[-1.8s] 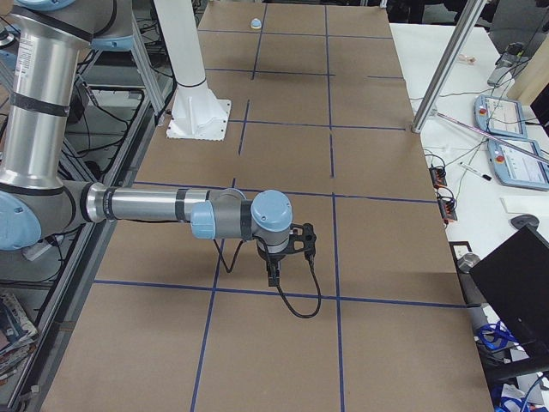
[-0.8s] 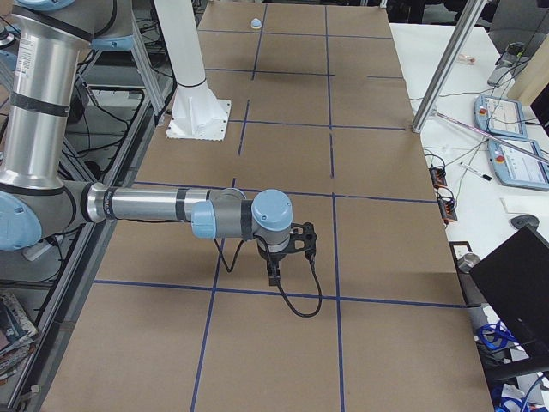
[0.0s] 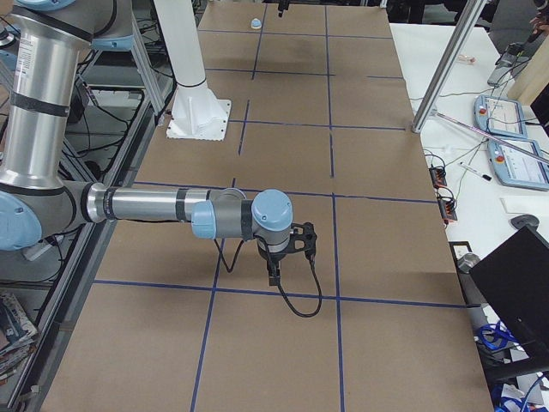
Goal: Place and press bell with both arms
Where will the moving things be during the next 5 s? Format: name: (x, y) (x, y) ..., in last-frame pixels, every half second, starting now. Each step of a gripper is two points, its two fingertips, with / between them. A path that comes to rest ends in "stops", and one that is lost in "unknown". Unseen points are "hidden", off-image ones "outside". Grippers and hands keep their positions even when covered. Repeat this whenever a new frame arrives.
small blue and white bell: (256, 23) (256, 23) (256, 23) (256, 23) (257, 24) (273, 35) (289, 46) (306, 62) (324, 92) (328, 106) (330, 116)
robot's left gripper: (281, 15)/(276, 21) (265, 21)/(259, 27) (258, 25)/(252, 31) (254, 24)/(249, 30) (254, 27)/(250, 31) (267, 27)/(264, 31) (286, 39)/(285, 43) (300, 65)/(301, 71) (317, 93)/(320, 100) (327, 112)/(331, 120) (325, 118)/(329, 125)

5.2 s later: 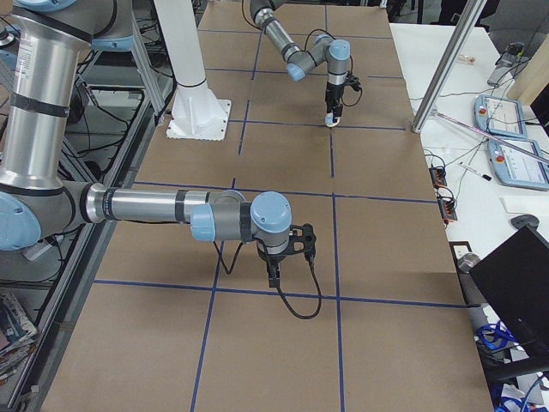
robot's left gripper: (325, 118)/(329, 125) (327, 111)/(334, 121) (326, 79)/(330, 88) (317, 42)/(315, 50) (312, 7)/(308, 15) outside/(293, 0) stops
robot's right gripper: (273, 251)/(274, 280) (274, 249)/(276, 279) (287, 233)/(294, 260) (312, 195)/(323, 218) (325, 139)/(332, 159) (326, 106)/(329, 123) (330, 104)/(331, 111) (333, 116)/(333, 116) (332, 120)/(332, 120) (333, 117)/(333, 117) (341, 109)/(341, 111)

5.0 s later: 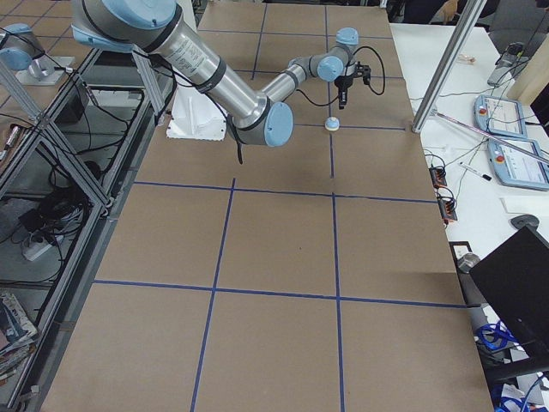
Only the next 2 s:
robot's right gripper: (342, 110)/(342, 113) (346, 142)/(351, 157) (315, 192)/(325, 214) (286, 239)/(293, 267) (278, 248)/(283, 276)

